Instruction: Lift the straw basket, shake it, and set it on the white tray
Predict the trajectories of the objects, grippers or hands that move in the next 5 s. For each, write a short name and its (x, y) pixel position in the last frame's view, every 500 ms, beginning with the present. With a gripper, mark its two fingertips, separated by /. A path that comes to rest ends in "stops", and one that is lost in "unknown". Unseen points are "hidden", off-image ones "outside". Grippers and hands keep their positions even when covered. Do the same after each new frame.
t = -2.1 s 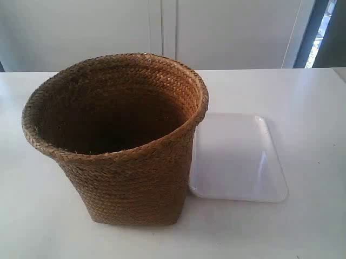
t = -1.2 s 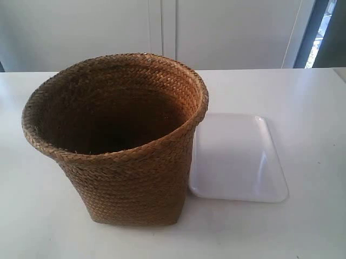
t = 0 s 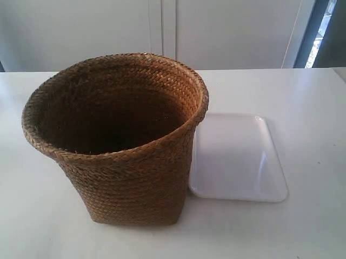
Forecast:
robot's left gripper: outside outside outside outside (6, 36)/(8, 34) (17, 51)/(19, 51) (22, 82)/(45, 75) (30, 92)/(53, 84) (38, 102)/(60, 94) (50, 114)/(71, 106) (61, 123)/(82, 116)
robot's right gripper: outside outside outside outside (314, 8)/(314, 8) (251, 13)/(273, 19) (199, 34)/(227, 48) (183, 57)/(219, 65) (177, 88)/(217, 89) (179, 105)/(217, 105) (177, 117)/(215, 116)

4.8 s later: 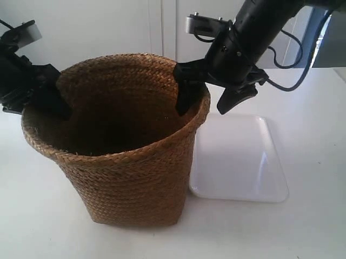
woven straw basket: (120, 134) (121, 134) (120, 129) (111, 99) (104, 77) (107, 95) (106, 88) (104, 72) (103, 57) (103, 49) (103, 41)
pile of red cylinders: hidden hidden hidden hidden (121, 122) (125, 142) (123, 137) (122, 129) (122, 121) (124, 102) (126, 82)
robot's left gripper: (56, 120)/(77, 113) (62, 122)/(81, 116) (69, 115)/(77, 112) (57, 77)/(67, 74) (41, 54)/(50, 51) (50, 79)/(60, 77) (43, 63)/(53, 62) (35, 58)/(45, 56) (16, 33)/(27, 31) (20, 57)/(31, 54) (25, 75)/(36, 74)
robot's right gripper: (178, 114)/(215, 113) (177, 115)/(204, 117) (181, 111)/(195, 112) (175, 85)/(190, 83) (179, 88)/(185, 88) (180, 104)/(187, 103) (180, 90)/(186, 89) (183, 93)/(189, 93) (183, 57)/(190, 57) (179, 93)/(185, 93) (175, 108)/(182, 107)

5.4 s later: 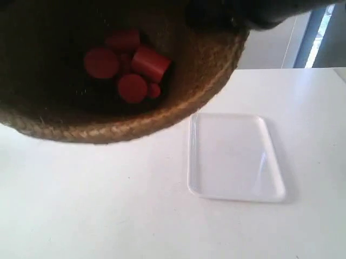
woven straw basket: (103, 35) (101, 87) (98, 98) (98, 99) (98, 102) (98, 105) (100, 112) (103, 50) (101, 96) (101, 115) (103, 99)
pile of red cylinders: (128, 66) (111, 145) (112, 155) (112, 158) (112, 160) (112, 162) (117, 165) (125, 82) (123, 151) (122, 167) (120, 150)
robot's left gripper: (4, 1)/outside (24, 61)/(34, 60) (27, 78)/(37, 76) (27, 79)/(37, 78) (23, 64)/(33, 62) (26, 83)/(36, 82) (30, 93)/(40, 92) (7, 23)/(17, 20) (23, 71)/(32, 69) (27, 94)/(37, 93) (25, 67)/(34, 65)
robot's right gripper: (180, 37)/(188, 37) (180, 94)/(187, 93) (179, 106)/(186, 105) (180, 110)/(186, 109) (175, 95)/(182, 94) (180, 116)/(187, 115) (179, 117)/(185, 115) (174, 44)/(182, 43) (178, 102)/(185, 101) (180, 122)/(186, 121) (183, 101)/(190, 100)

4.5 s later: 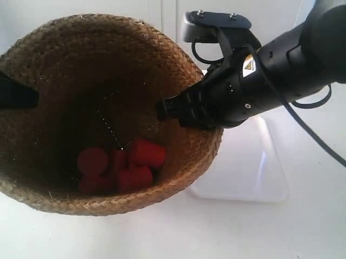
woven straw basket: (101, 115) (103, 99) (104, 94) (102, 101) (98, 104) (94, 75) (93, 27) (97, 45) (100, 62) (100, 106) (101, 106)
pile of red cylinders: (122, 167) (120, 150) (128, 150) (129, 144) (122, 146) (105, 134) (108, 80) (120, 75) (132, 69) (118, 157) (119, 158)
robot's left gripper: (27, 94)/(37, 93) (25, 67)/(34, 65) (19, 66)/(28, 64) (13, 56)/(22, 54) (9, 76)/(19, 75) (11, 87)/(21, 85) (12, 61)/(22, 59) (18, 75)/(27, 73) (2, 27)/(11, 24) (19, 72)/(28, 71) (21, 68)/(29, 65)
robot's right gripper: (180, 122)/(186, 121) (183, 101)/(190, 100) (185, 105)/(192, 104) (186, 84)/(193, 83) (171, 109)/(178, 108) (168, 114)/(175, 113) (174, 96)/(181, 95) (175, 106)/(181, 105) (179, 62)/(187, 62) (174, 109)/(181, 108) (174, 106)/(181, 104)

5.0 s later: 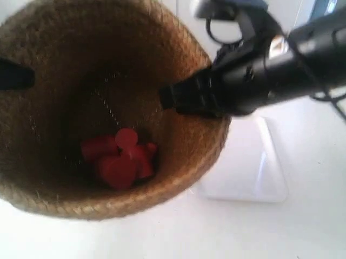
woven straw basket: (101, 106) (101, 108) (101, 99) (100, 90) (100, 96) (102, 108) (133, 71) (200, 62) (237, 67) (247, 75) (247, 84)
pile of red cylinders: (119, 158) (111, 168) (115, 158) (119, 147) (120, 153) (120, 166) (155, 134) (207, 119) (239, 121) (248, 128) (249, 135)
robot's left gripper: (21, 68)/(29, 65) (20, 74)/(29, 72) (18, 74)/(27, 73) (23, 93)/(32, 91) outside (14, 70)/(24, 68) (44, 44)/(52, 40) (132, 45)/(140, 41) (171, 48)/(180, 43) (183, 63)/(192, 58) (185, 79)/(194, 75)
robot's right gripper: (174, 106)/(181, 104) (175, 109)/(182, 108) (180, 119)/(186, 118) (180, 126)/(186, 125) (190, 16)/(199, 16) (178, 113)/(185, 112) (216, 75)/(223, 74) (271, 55)/(278, 55) (307, 53)/(313, 53) (309, 68)/(315, 67) (303, 82)/(309, 81)

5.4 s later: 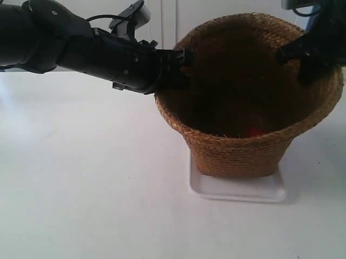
woven straw basket: (247, 91) (245, 98) (248, 100) (249, 101) (245, 101) (244, 101) (246, 100) (247, 100) (241, 101) stops
pile of red cylinders: (249, 140) (246, 145) (249, 146) (252, 147) hidden hidden hidden hidden hidden hidden hidden
robot's left gripper: (186, 82)/(194, 78) (185, 85)/(194, 81) (184, 89)/(200, 82) (182, 93)/(208, 81) (173, 90)/(199, 77) (181, 79)/(208, 67) (184, 74)/(211, 65) (174, 58)/(202, 53) (112, 27)/(129, 22) (75, 33)/(76, 33) (33, 117)/(35, 117)
robot's right gripper: (302, 85)/(308, 83) (300, 97)/(306, 96) (303, 98)/(310, 96) (293, 97)/(321, 89) (291, 99)/(323, 90) (294, 104)/(328, 97) (292, 100)/(326, 93) (293, 70)/(328, 63) (305, 12)/(342, 10) outside outside

